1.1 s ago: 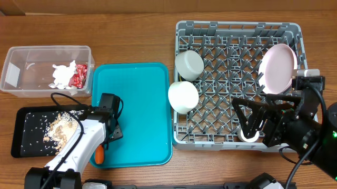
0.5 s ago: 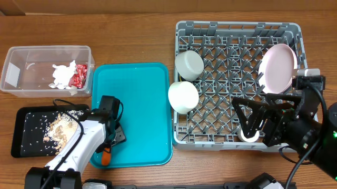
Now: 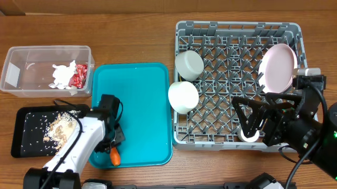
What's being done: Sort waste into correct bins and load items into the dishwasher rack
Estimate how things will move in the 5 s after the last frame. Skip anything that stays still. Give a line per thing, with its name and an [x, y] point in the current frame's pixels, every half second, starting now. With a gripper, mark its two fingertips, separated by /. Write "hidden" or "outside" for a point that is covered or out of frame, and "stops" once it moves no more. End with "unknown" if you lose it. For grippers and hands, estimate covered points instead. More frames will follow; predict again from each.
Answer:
orange carrot: [113, 151] [93, 125] [69, 123] [61, 123] [63, 124] [65, 125] stops
robot's left gripper: [108, 146]/[112, 144] [81, 120]/[85, 117] [45, 124]/[47, 120] [62, 131]/[66, 113] [63, 97]/[82, 87] [59, 116]/[99, 118] stops
robot's right gripper: [233, 99]/[266, 95] [233, 99]/[266, 95] [233, 99]/[266, 95] [233, 100]/[266, 96] [240, 102]/[271, 95] [253, 91]/[288, 89] [252, 99]/[288, 97] [245, 86]/[287, 69] [229, 119]/[259, 106] [220, 117]/[247, 104] [219, 117]/[246, 104]

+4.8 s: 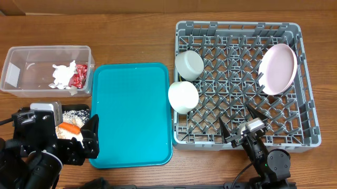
robot's left gripper: [57, 115]/[97, 116] [57, 115]/[97, 116] [64, 88]/[106, 101] [92, 104]/[125, 118] [104, 109]/[133, 121] [112, 109]/[138, 122] stops

